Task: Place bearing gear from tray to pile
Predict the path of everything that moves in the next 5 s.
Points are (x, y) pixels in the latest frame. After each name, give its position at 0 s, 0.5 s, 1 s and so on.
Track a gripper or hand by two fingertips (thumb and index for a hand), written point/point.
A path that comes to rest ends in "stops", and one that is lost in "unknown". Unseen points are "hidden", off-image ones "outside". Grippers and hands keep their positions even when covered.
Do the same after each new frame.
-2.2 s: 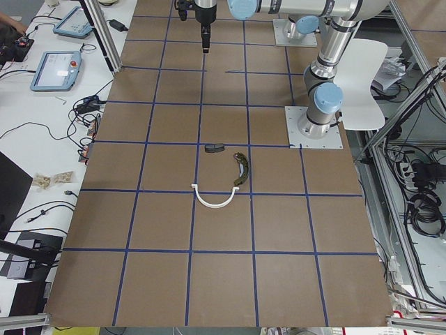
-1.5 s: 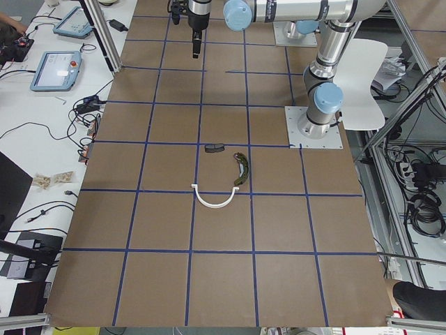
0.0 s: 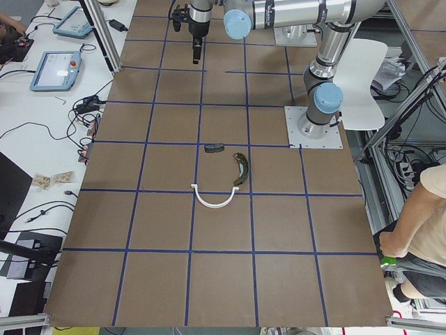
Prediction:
hand on the left: (392, 257)/(385, 256) (397, 256)/(394, 258) (402, 256)/(403, 261) (404, 248)/(407, 255) (396, 219)/(395, 223) (388, 190)/(383, 192) (382, 164)/(374, 165) (380, 148)/(372, 151) (369, 141)/(361, 144) (364, 134)/(357, 138) (362, 126)/(356, 131)
hand on the right: outside outside outside outside outside outside (414, 144)/(416, 149) (409, 137)/(411, 141) (384, 135)/(385, 142) (376, 135)/(378, 143) (376, 137)/(380, 145)
robot's right gripper: outside outside outside outside outside outside outside outside outside (212, 35)/(213, 33) (209, 60)/(209, 57)

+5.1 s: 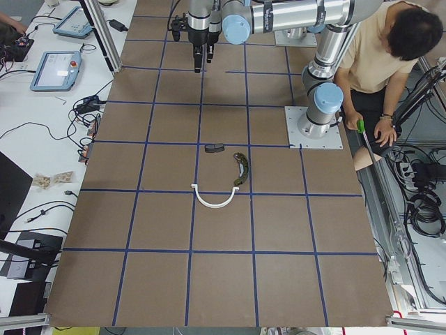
hand on the right: (376, 137)/(380, 145) (369, 126)/(373, 134) (363, 116)/(367, 124) (366, 117)/(367, 124) (369, 118)/(367, 123) (367, 117)/(365, 122) (365, 117)/(363, 121) stops
robot's left gripper: (197, 73)/(197, 58) (197, 75)/(197, 60) (197, 76)/(197, 61) (197, 77)/(197, 63) (200, 70)/(200, 57) (204, 69)/(204, 58) (210, 73)/(209, 62) (211, 74)/(210, 64) (208, 72)/(208, 63) stops
robot's right gripper: (209, 62)/(209, 59) (209, 67)/(209, 62) (204, 49)/(204, 39) outside outside outside outside outside outside outside outside

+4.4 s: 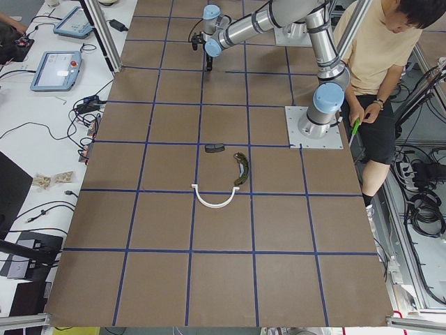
small black bearing gear: (209, 69) (204, 68) (200, 70) (193, 99) (189, 125) (196, 139) (203, 152) (210, 164) stops
hand on the left: (360, 122)/(353, 126) (360, 123)/(352, 127) (360, 123)/(352, 127) (360, 123)/(352, 127) (360, 122)/(352, 126) (362, 118)/(354, 122) (364, 113)/(356, 118) (365, 110)/(357, 115) (363, 111)/(356, 116) (361, 112)/(354, 117) (359, 115)/(352, 120)
robot's left gripper: (209, 72)/(209, 66) (209, 69)/(209, 67) (197, 71)/(198, 68) (186, 92)/(187, 89) (189, 128)/(190, 124) (201, 158)/(202, 154) (206, 162)/(209, 151) (190, 128)/(195, 114) (190, 89)/(191, 76) (201, 73)/(200, 60) (205, 74)/(204, 64)
robot's right gripper: outside outside outside (213, 32)/(213, 31) (205, 61)/(206, 59) (202, 69)/(203, 66) (198, 60)/(200, 52) (199, 14)/(200, 4) outside outside outside

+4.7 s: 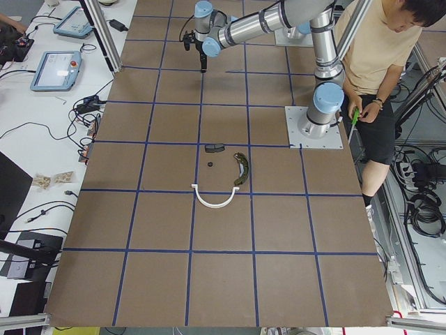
small black bearing gear: hidden hidden (202, 73) (200, 74) (196, 76) (196, 101) (201, 141) (203, 159) (205, 165) (207, 171) (209, 173)
hand on the left: (360, 112)/(353, 118) (358, 116)/(351, 121) (355, 119)/(348, 124) (354, 121)/(347, 126) stops
far-left hand (second person): outside outside outside outside outside outside (42, 8)/(47, 9) (40, 9)/(45, 11) (36, 11)/(41, 13) (33, 13)/(37, 15) (32, 15)/(36, 17)
robot's left gripper: (204, 73)/(203, 62) (204, 75)/(202, 65) (203, 76)/(201, 67) (203, 74)/(202, 70) (199, 75)/(199, 72) (188, 95)/(190, 92) (199, 139)/(200, 136) (207, 168)/(209, 164) (211, 174)/(212, 169) (209, 175)/(212, 167) (205, 174)/(210, 158)

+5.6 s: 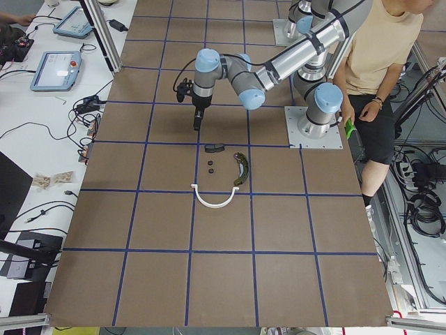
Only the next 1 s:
robot's left gripper: (197, 130)/(200, 115) (201, 74)/(201, 61) (207, 55)/(209, 43)

